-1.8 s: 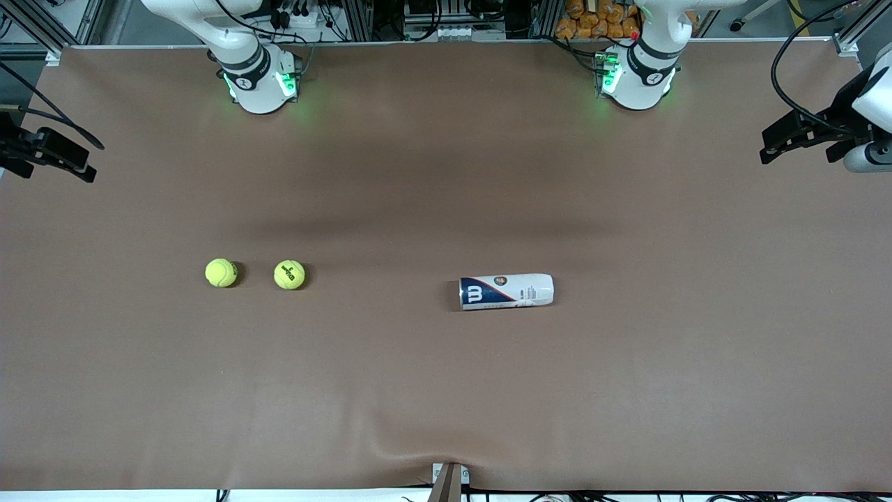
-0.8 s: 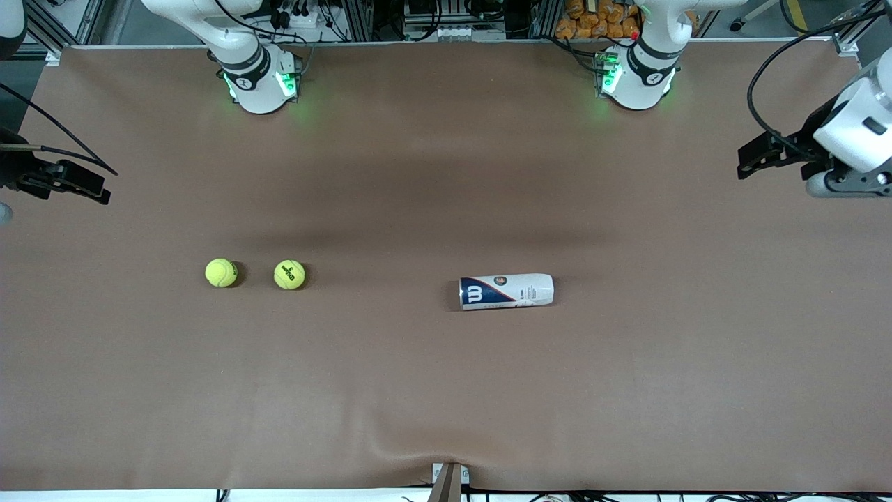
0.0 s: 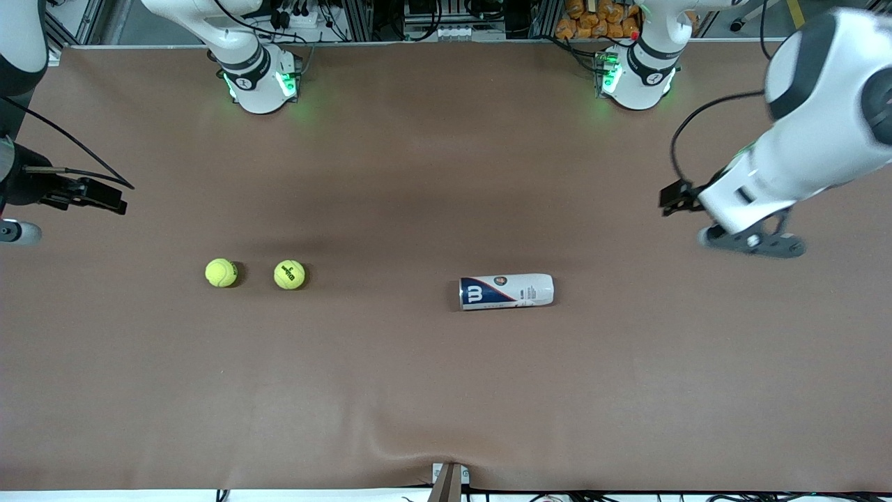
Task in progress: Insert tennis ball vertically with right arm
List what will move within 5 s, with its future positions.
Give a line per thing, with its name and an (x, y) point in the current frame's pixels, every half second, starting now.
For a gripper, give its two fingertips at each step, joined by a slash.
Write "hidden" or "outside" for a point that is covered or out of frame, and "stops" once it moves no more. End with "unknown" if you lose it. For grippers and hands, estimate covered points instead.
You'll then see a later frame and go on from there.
yellow tennis ball with logo: (288, 275) (288, 275) (288, 275) (288, 275) (288, 275) (288, 275) (288, 275) (288, 275) (284, 271) (219, 256) (147, 239)
robot's left gripper: (669, 211)/(722, 218) (608, 236)/(655, 250) (575, 246)/(616, 268) (555, 253)/(583, 286) (535, 255)/(552, 292) (526, 258)/(536, 294) (526, 260)/(534, 295) (530, 266)/(538, 300) (530, 270)/(538, 304) stops
robot's right gripper: (69, 204)/(122, 208) (105, 218)/(154, 220) (154, 238)/(200, 238) (199, 256)/(241, 258) (246, 262)/(286, 265) (258, 271)/(295, 275) (266, 270)/(302, 273) (273, 271)/(304, 274) (274, 269)/(300, 271) (232, 266)/(261, 269) (147, 247)/(180, 254)

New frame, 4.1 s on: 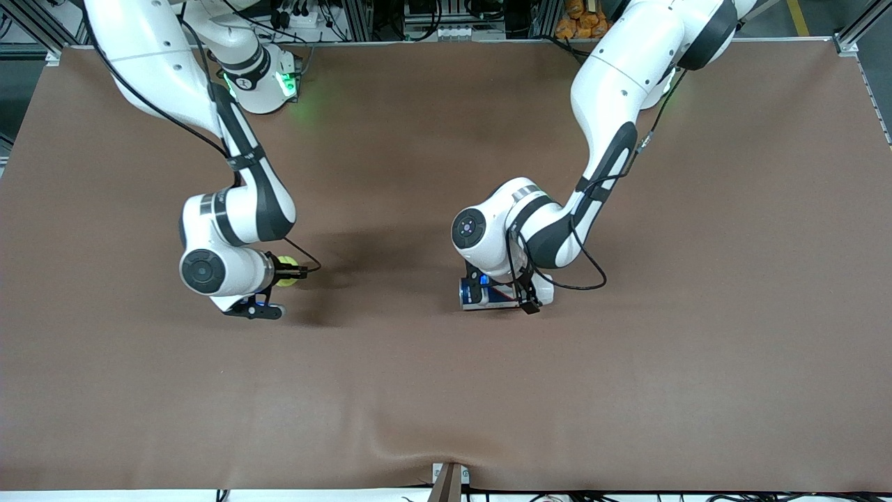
yellow tennis ball with logo: (283, 271) (211, 254) (138, 237) (93, 225) (87, 221) (81, 216) stops
white and blue tennis ball can: (506, 291) (506, 291) (506, 291) (505, 292) (504, 292) (502, 293) (479, 297) (433, 298) (392, 291) (366, 277) (364, 273)
robot's left gripper: (531, 270)/(538, 304) (533, 272)/(539, 307) (535, 274)/(541, 308) (535, 276)/(541, 307) (535, 277)/(539, 307) (534, 279)/(539, 307) (509, 285)/(514, 312) (457, 292)/(468, 317) (415, 288)/(431, 311) (382, 276)/(401, 299) (374, 272)/(393, 295)
robot's right gripper: (272, 268)/(298, 270) (225, 265)/(254, 269) (140, 245)/(172, 252) (72, 209)/(109, 217) stops

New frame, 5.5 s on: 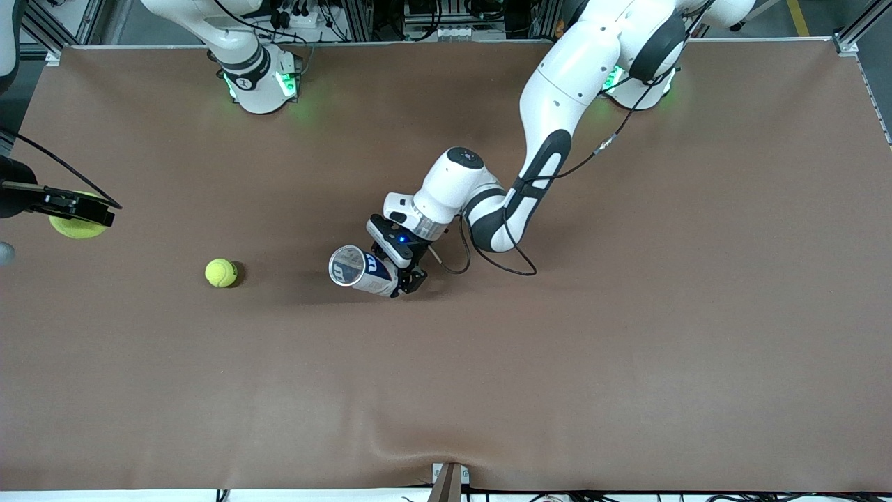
yellow tennis ball with logo: (78, 215) (81, 216) (133, 228) (219, 251) (310, 269) (353, 265) (375, 260) (379, 267) (385, 273) stops
white and blue tennis ball can: (368, 272) (377, 272) (380, 271) (384, 272) stops
robot's right gripper: (73, 213)/(111, 219) (74, 213)/(112, 220) (118, 224)/(155, 231) (209, 243)/(242, 257) (303, 262)/(331, 279) (343, 255)/(370, 271) (369, 246)/(395, 262) (363, 244)/(399, 264) (354, 243)/(392, 265) (266, 240)/(308, 261) (176, 258)/(220, 269)

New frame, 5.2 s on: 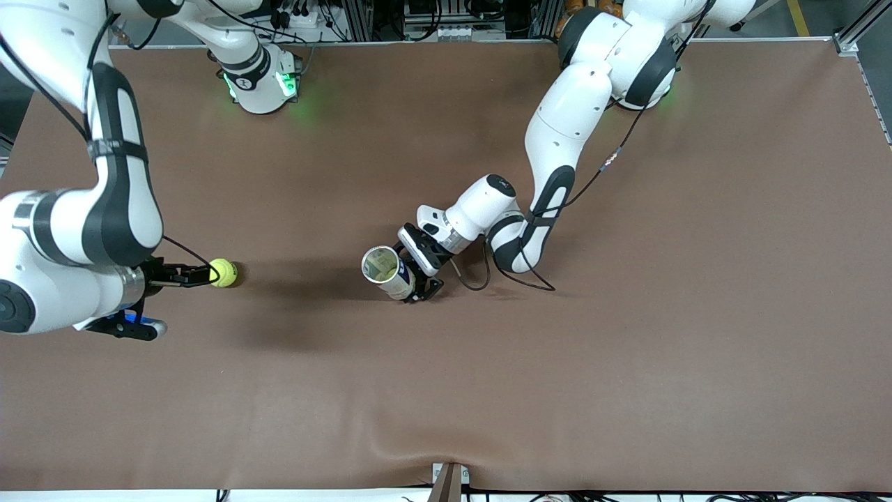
plain yellow tennis ball: (220, 272) (220, 272) (220, 272) (220, 272) (220, 272) (217, 274) (209, 277) (257, 266) (305, 256) (352, 250) (379, 252)
robot's right gripper: (164, 262)/(207, 269) (182, 267)/(221, 268) (181, 274)/(218, 271) (192, 275)/(228, 275) (199, 272)/(234, 272) (209, 274)/(233, 275) (195, 278)/(222, 278) (215, 269)/(245, 275) (289, 248)/(318, 260) (336, 241)/(364, 255) (370, 238)/(396, 253)

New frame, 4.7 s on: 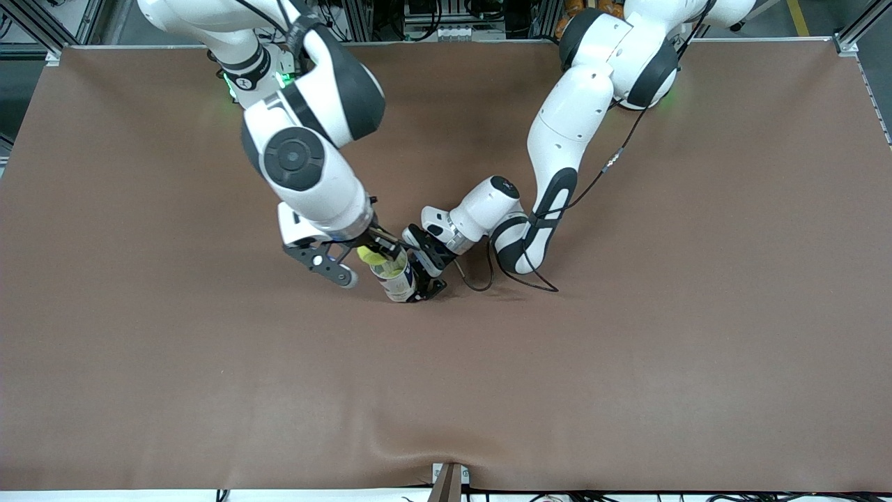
plain yellow tennis ball: (375, 250) (383, 255) (389, 262) (391, 265) stops
robot's left gripper: (390, 277)/(407, 300) (390, 277)/(407, 301) (390, 277)/(407, 301) (392, 278)/(409, 302) (390, 274)/(410, 303) (396, 270)/(417, 298) (410, 265)/(431, 293) (420, 255)/(443, 283) (413, 248)/(440, 274) (417, 248)/(447, 273) (421, 251)/(454, 273)
robot's right gripper: (360, 239)/(387, 253) (370, 239)/(396, 255) (364, 238)/(400, 260) (357, 241)/(394, 265) (274, 235)/(312, 263) (136, 220)/(181, 244) (31, 206)/(84, 217) outside/(56, 222) outside/(31, 216) outside/(31, 200) outside/(47, 208)

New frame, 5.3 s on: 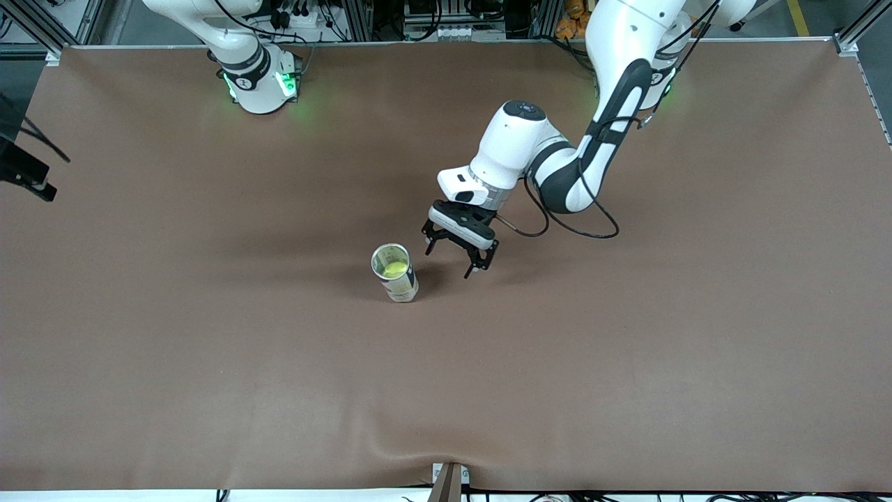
robot's left gripper: (428, 255)/(464, 276) (439, 259)/(481, 273) (461, 261)/(507, 266) (527, 269)/(575, 264) (606, 260)/(655, 248) (665, 235)/(719, 223) (729, 203)/(786, 196) (770, 175)/(830, 171) (752, 160)/(813, 159) stops
robot's right gripper: outside/(51, 197) (1, 178)/(63, 179) (19, 165)/(77, 166) (50, 163)/(104, 162) (53, 161)/(107, 161) (55, 163)/(109, 161) (72, 168)/(127, 164) stops

